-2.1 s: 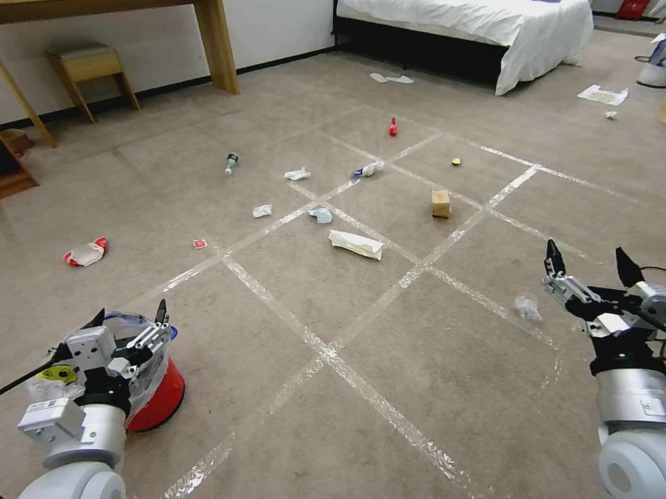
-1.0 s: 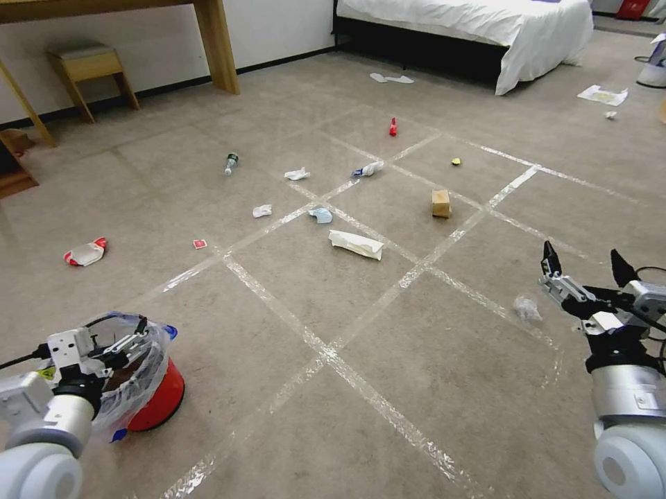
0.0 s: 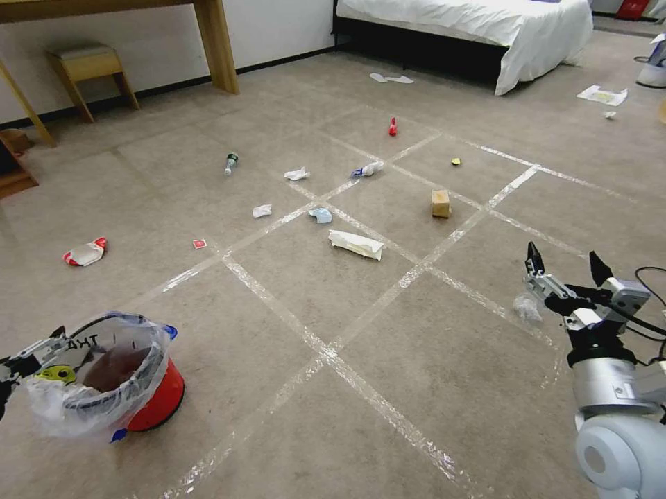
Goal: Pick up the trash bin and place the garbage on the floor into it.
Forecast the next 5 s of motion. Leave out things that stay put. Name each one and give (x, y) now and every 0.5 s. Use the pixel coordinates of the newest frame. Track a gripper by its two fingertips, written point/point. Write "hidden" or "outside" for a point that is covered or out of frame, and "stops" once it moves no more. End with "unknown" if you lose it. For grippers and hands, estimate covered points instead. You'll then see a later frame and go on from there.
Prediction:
red trash bin with plastic liner: (112, 375) (112, 375) (112, 375) (112, 375) (112, 375) (112, 375) (112, 375) (113, 378) (121, 381) (128, 384) (132, 382)
robot's left gripper: outside/(63, 331) outside/(48, 354) (2, 396)/(66, 368) (26, 396)/(84, 371) (9, 399)/(69, 372) (27, 403)/(83, 377) (30, 407)/(85, 381) (42, 413)/(93, 388) (57, 407)/(98, 388) (76, 400)/(89, 394) (82, 396)/(85, 395)
robot's right gripper: (595, 255)/(534, 245) (585, 254)/(526, 244) (579, 254)/(521, 243) (580, 254)/(523, 243) (578, 256)/(521, 244) (581, 255)/(523, 244) (581, 256)/(523, 244) (584, 258)/(526, 246) stops

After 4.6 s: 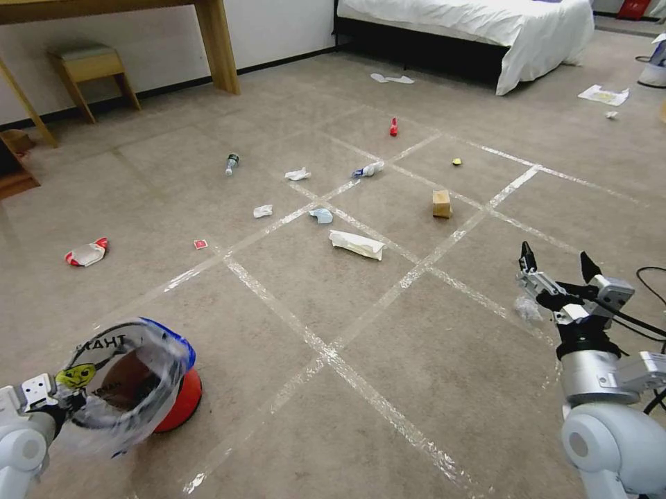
red trash bin with plastic liner: (129, 385) (133, 381) (139, 358) (157, 338) (168, 336) stops
white paper bag: (356, 244) (356, 244) (356, 244) (356, 244) (356, 247) (357, 252) (358, 257) (360, 274) (363, 296) (366, 318) (368, 336)
robot's left gripper: (78, 399)/(86, 395) (83, 392)/(86, 391) (72, 362)/(73, 361) (107, 328)/(108, 327) (127, 334)/(128, 333) (124, 341)/(125, 340) stops
robot's right gripper: (586, 256)/(528, 244) (588, 255)/(529, 244) (585, 251)/(526, 241) (578, 255)/(520, 244) (584, 252)/(525, 242) (583, 249)/(523, 242) (580, 248)/(521, 242) (576, 247)/(518, 241) (575, 248)/(517, 242) (573, 246)/(515, 240) (565, 249)/(510, 242)

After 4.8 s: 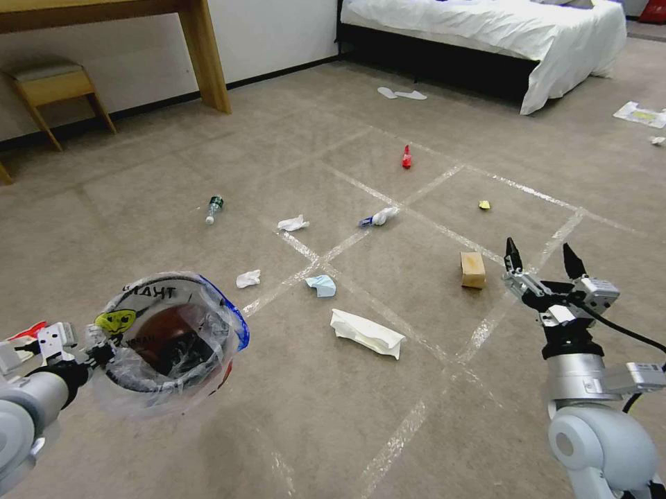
red trash bin with plastic liner: (170, 340) (170, 340) (171, 341) (174, 345) (175, 346) (168, 346) (163, 347) (158, 348) (154, 349) stops
white paper bag: (367, 333) (368, 341) (368, 349) stops
robot's left gripper: (119, 338)/(120, 337) (120, 337)/(121, 337) (120, 339)/(121, 338) (125, 343)/(126, 343) (126, 344)/(126, 344) (120, 348)/(121, 348) (111, 347)/(112, 346) (106, 351)/(107, 350) stops
robot's right gripper: (568, 248)/(512, 241) (566, 248)/(511, 241) (567, 247)/(511, 241) (549, 244)/(492, 245) (484, 304)/(438, 317) (418, 346)/(386, 367) (398, 347)/(373, 373) (390, 339)/(369, 366) (371, 339)/(351, 366) stops

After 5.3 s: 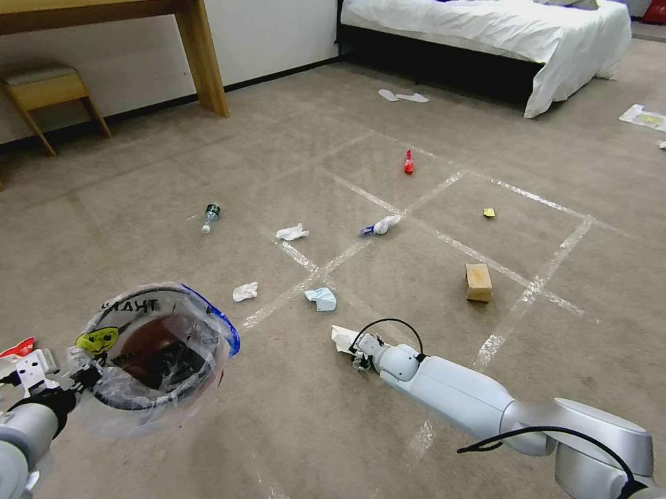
red trash bin with plastic liner: (156, 354) (157, 354) (157, 354) (160, 354) (164, 354) (176, 352) (191, 349) (193, 347) stops
white paper bag: (367, 349) (368, 346) (368, 343) (360, 291) (349, 227) (295, 145) (206, 123) (147, 191) (153, 233) (166, 260) (163, 283)
robot's left gripper: (104, 357)/(104, 357) (103, 358)/(104, 358) (104, 357)/(105, 356) (103, 360)/(104, 359) (109, 355)/(110, 355) (125, 350)/(126, 349) (144, 345)/(145, 345) stops
robot's right gripper: (369, 337)/(354, 357) (365, 344)/(361, 349) (367, 345)/(367, 345) (369, 330)/(369, 330) (354, 244)/(354, 244) (285, 145)/(285, 145) (200, 149)/(200, 149) (140, 214)/(139, 214) (154, 254)/(154, 254) (169, 276)/(169, 276) (160, 303)/(160, 303)

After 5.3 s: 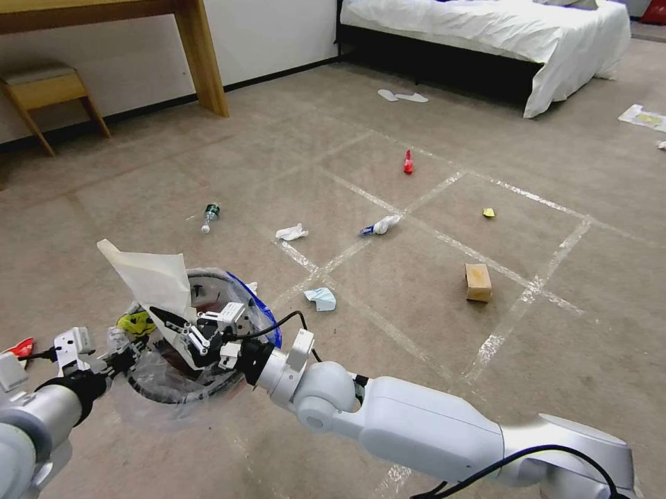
white paper bag: (158, 296) (164, 296) (177, 298) (181, 307) (172, 309) (162, 311) (172, 310) (182, 309) (191, 308) (215, 297) (207, 297)
robot's right gripper: (159, 308)/(159, 309) (164, 307)/(164, 307) (179, 309)/(179, 310) (184, 318)/(184, 319) (163, 328)/(163, 328) (166, 323)/(163, 326) (181, 308)/(157, 335) (185, 306)/(158, 338) (197, 313)/(173, 343) (229, 299)/(192, 341) (227, 299)/(190, 342)

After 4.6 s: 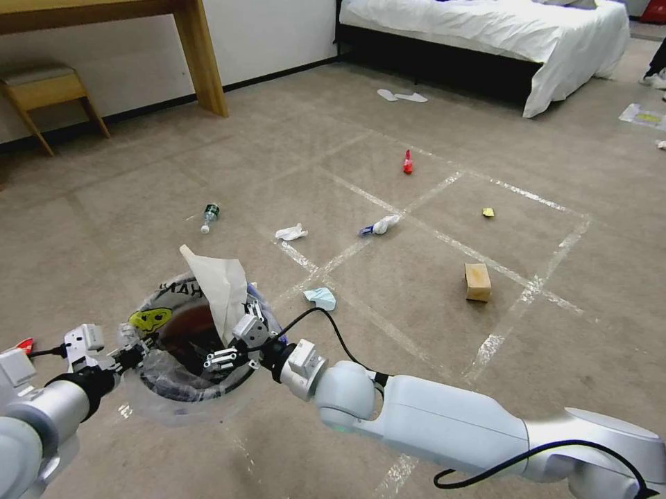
white paper bag: (220, 295) (203, 298) (187, 301) (171, 304) (189, 302) (204, 302) (201, 301) (203, 279) (199, 281) (190, 304) (180, 328)
robot's right gripper: (230, 299)/(192, 340) (225, 300)/(188, 343) (198, 310)/(155, 360) (186, 306)/(143, 359) (206, 298)/(167, 349) (217, 311)/(185, 363) (215, 312)/(184, 365) (222, 282)/(192, 334) (235, 274)/(206, 325) (222, 315)/(197, 371) (212, 305)/(184, 362)

